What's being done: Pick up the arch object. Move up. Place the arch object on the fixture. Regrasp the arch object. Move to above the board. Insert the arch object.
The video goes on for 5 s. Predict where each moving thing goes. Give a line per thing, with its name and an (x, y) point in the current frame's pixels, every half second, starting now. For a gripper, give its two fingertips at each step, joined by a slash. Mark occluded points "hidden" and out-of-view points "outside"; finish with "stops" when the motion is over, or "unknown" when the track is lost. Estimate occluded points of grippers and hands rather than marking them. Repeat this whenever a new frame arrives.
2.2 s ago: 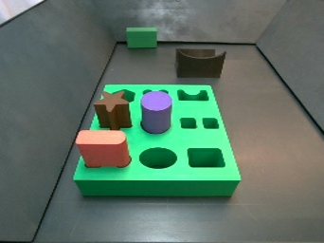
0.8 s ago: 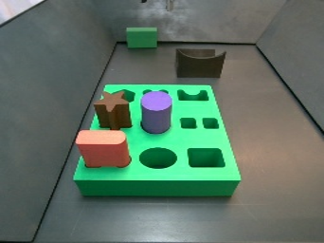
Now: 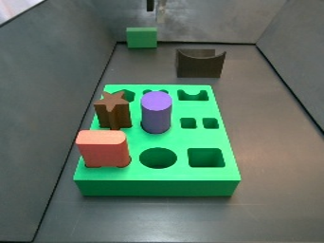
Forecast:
gripper: (162, 21)/(152, 12) (153, 27)/(150, 17) (148, 29)/(151, 19) (139, 39)/(143, 28) (134, 49)/(137, 37) (132, 56)/(135, 44) (134, 57)/(133, 45) (136, 58)/(131, 46) (135, 55)/(132, 49) stops

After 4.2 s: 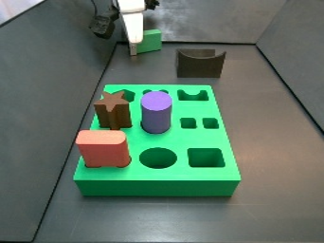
green arch block: (145, 42) (146, 39) (146, 37) (146, 29) (146, 15) (146, 4) hidden (156, 1) (162, 4) (174, 4) (186, 4)
gripper: (134, 54)/(132, 49) (134, 54)/(132, 49) (134, 53)/(132, 48) (134, 41)/(131, 36) (133, 26)/(131, 23) (132, 11)/(129, 8) outside (147, 9)/(139, 6) (165, 15)/(153, 14) (182, 16)/(168, 16) (199, 7)/(184, 9)

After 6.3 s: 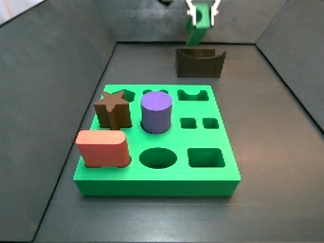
green arch block: (198, 23) (199, 40) (199, 45) (199, 47) stops
gripper: (212, 28)/(197, 28) (211, 48)/(197, 48) (211, 49)/(197, 49) (223, 44)/(191, 44) (229, 18)/(194, 18) (235, 1)/outside (233, 2)/outside (231, 2)/outside outside outside outside

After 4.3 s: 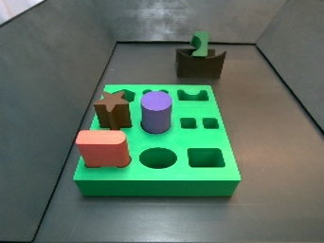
green arch block: (199, 49) (199, 49) (199, 49) (199, 49) (199, 49) (199, 49) (199, 49) (201, 39) (205, 13) (202, 1) hidden
gripper: outside outside outside (221, 7)/(187, 6) (216, 32)/(185, 33) (213, 50)/(184, 51) (214, 54)/(185, 54) (209, 44)/(195, 44) (213, 18)/(199, 16) outside outside

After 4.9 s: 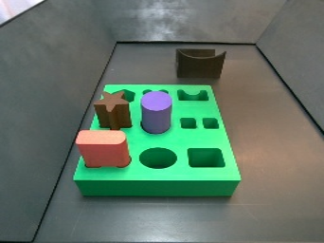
green arch block: hidden hidden hidden hidden hidden (192, 2) (195, 21) (195, 43) (195, 65) (196, 73) (197, 72)
gripper: outside outside outside outside outside outside (215, 6)/outside (206, 42)/(193, 32) (197, 74)/(193, 62) (196, 76)/(194, 65) (196, 78)/(196, 67)

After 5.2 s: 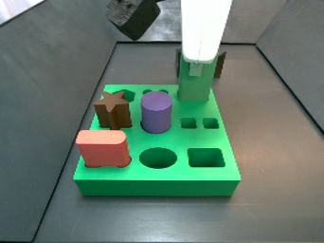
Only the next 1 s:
green arch block: (197, 72) (196, 75) (196, 88)
gripper: (196, 77)/(196, 66) (197, 78)/(196, 68) (196, 94)/(194, 84)

